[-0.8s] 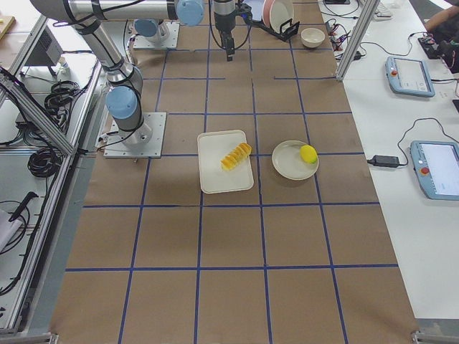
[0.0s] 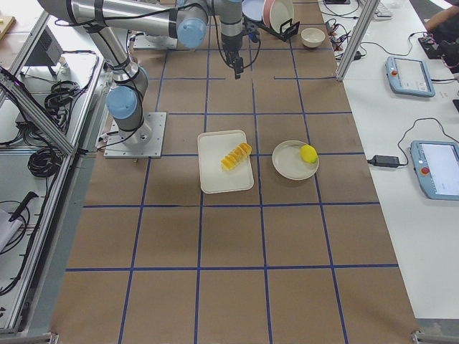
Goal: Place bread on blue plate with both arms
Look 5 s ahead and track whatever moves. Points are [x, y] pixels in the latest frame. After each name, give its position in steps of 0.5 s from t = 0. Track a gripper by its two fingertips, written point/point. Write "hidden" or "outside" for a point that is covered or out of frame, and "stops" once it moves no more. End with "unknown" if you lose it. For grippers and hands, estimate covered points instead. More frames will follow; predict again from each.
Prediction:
yellow ridged bread: [236, 156] [236, 156] [236, 156] [236, 156] [231, 141] [225, 123] [220, 101] [216, 77] [214, 62] stops
left gripper: [237, 79]/[237, 74] [241, 104]/[239, 98] [245, 129]/[242, 122] [249, 154]/[244, 147] [245, 140]/[240, 134] [240, 122]/[236, 117] [235, 101]/[232, 96] [229, 77]/[228, 73] [225, 63]/[225, 59] stops

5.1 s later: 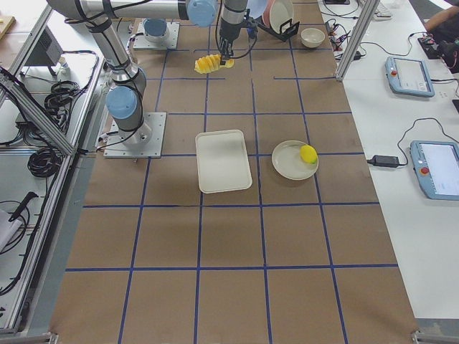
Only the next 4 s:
yellow ridged bread: [213, 64] [214, 64] [214, 64] [221, 67] [236, 71] [244, 75] [250, 77] [256, 80] [256, 80]
blue plate: [254, 4] [254, 29] [254, 53] [254, 69] [253, 76] stops
left gripper: [224, 65]/[224, 61] [225, 66]/[225, 61] [226, 66]/[226, 61] [232, 67]/[232, 63] [246, 70]/[245, 66] [254, 72]/[252, 68] [260, 74]/[256, 69] [266, 76]/[261, 70] [274, 72]/[270, 66]

